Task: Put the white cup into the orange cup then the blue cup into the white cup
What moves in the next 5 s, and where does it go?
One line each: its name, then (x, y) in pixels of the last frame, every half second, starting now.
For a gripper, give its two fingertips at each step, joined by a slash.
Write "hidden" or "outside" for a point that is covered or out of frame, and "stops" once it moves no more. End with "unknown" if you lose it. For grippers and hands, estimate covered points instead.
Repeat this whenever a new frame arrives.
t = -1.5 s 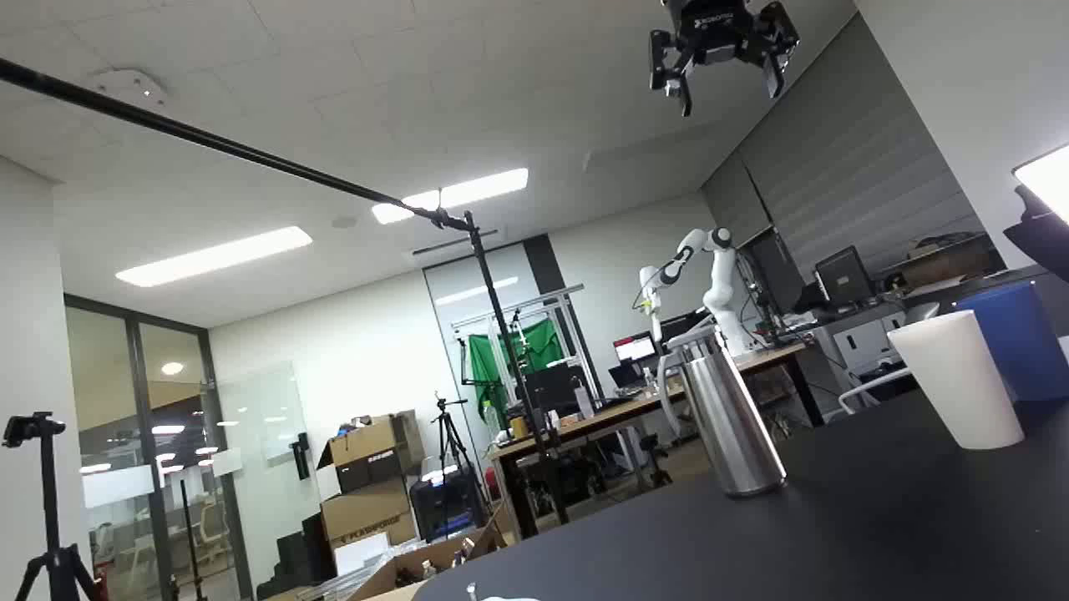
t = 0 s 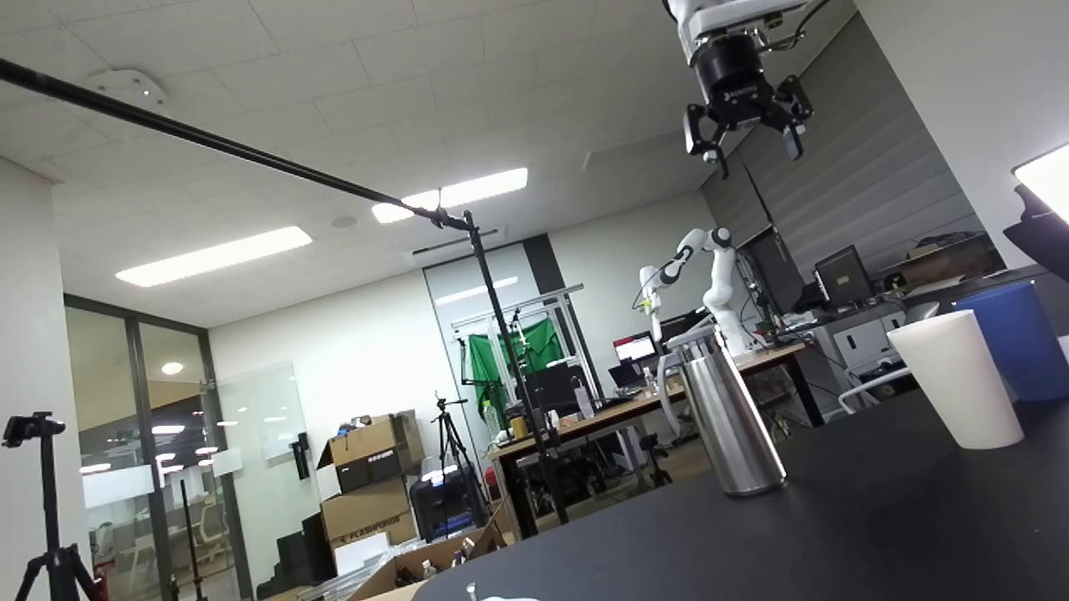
white cup: (955, 379) (955, 379) (955, 379) (955, 379) (955, 379) (953, 370) (943, 325) (932, 279) (940, 234) (978, 188) (1016, 142)
gripper: (794, 159)/(728, 177) (827, 209)/(763, 228) (831, 210)/(766, 229) (878, 266)/(810, 289) (933, 320)/(861, 346) (933, 348)/(891, 363) (927, 345)/(924, 347) (906, 289)/(903, 290) (872, 211)/(870, 212) (916, 164)/(914, 165) (961, 137)/(959, 138)

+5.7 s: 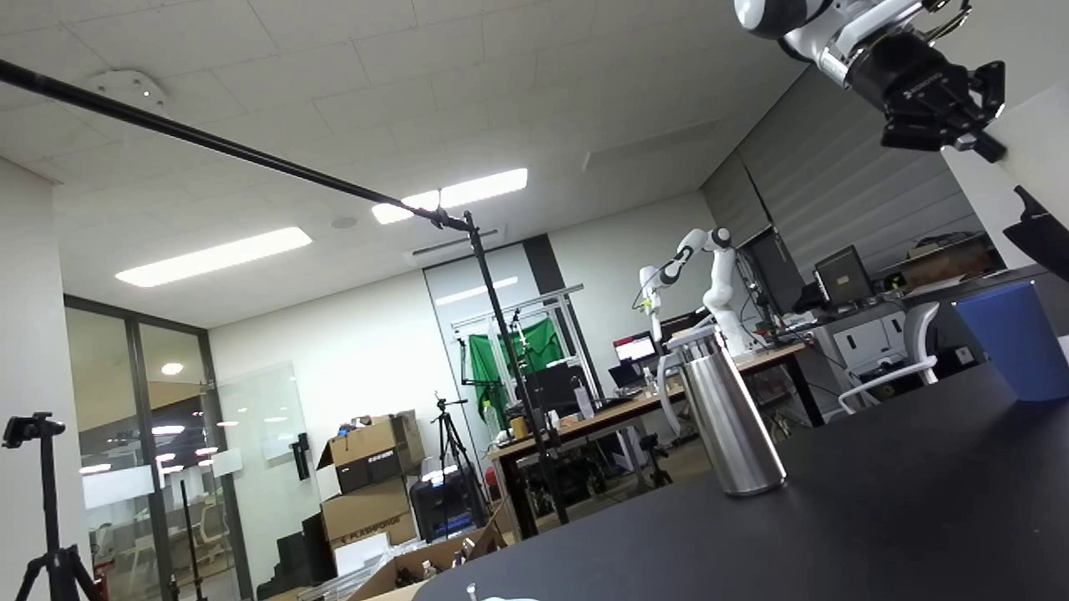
white cup: (1056, 165) (1067, 184) (1067, 192) hidden hidden hidden hidden hidden hidden hidden hidden
gripper: (1005, 153)/(1002, 155) (1023, 176)/(1021, 178) (1038, 182)/(1035, 183) (1067, 199)/(1065, 201) outside outside outside outside/(1052, 242) (1067, 193)/(982, 235) (1048, 236)/(968, 270) (1009, 259)/(937, 286)

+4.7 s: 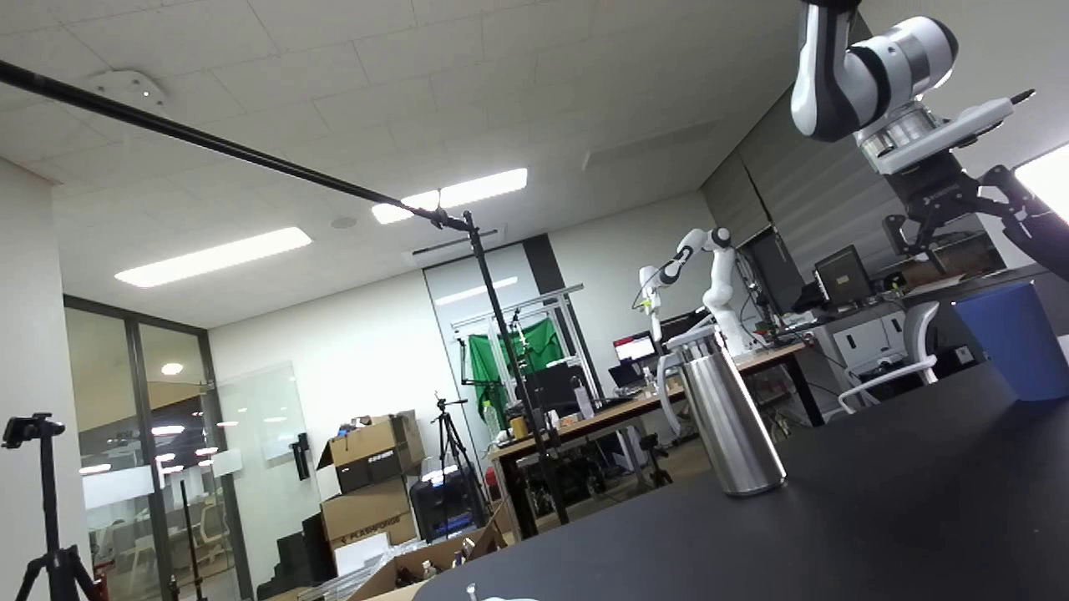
blue cup: (1016, 341) (1016, 341) (1016, 341) (1010, 342) (977, 294) (952, 219) (962, 161) (1013, 145) (1053, 149) (1067, 166) (1067, 181)
gripper: (1021, 243)/(946, 274) (1009, 278)/(939, 303) (1007, 319)/(956, 337) (968, 327)/(953, 332) (930, 280)/(928, 281) (898, 208)/(896, 209) (902, 153)/(900, 155) (953, 126)/(951, 128) (1005, 143)/(1003, 145) (1027, 161)/(1024, 163) (1029, 175)/(1026, 177)

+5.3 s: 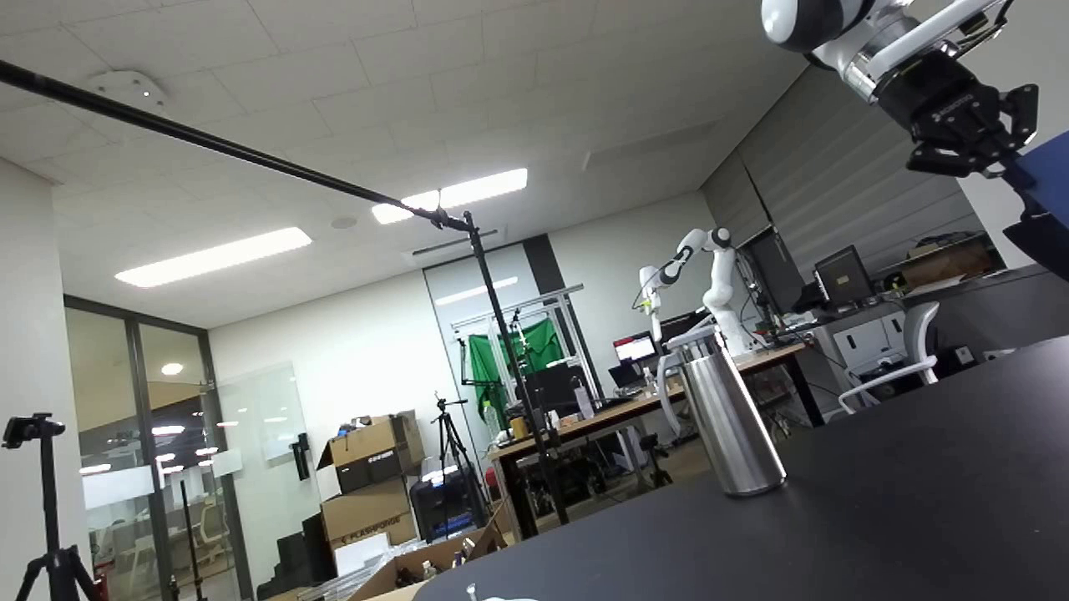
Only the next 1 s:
gripper: (1034, 184)/(1031, 185) (1061, 210)/(1058, 211) outside

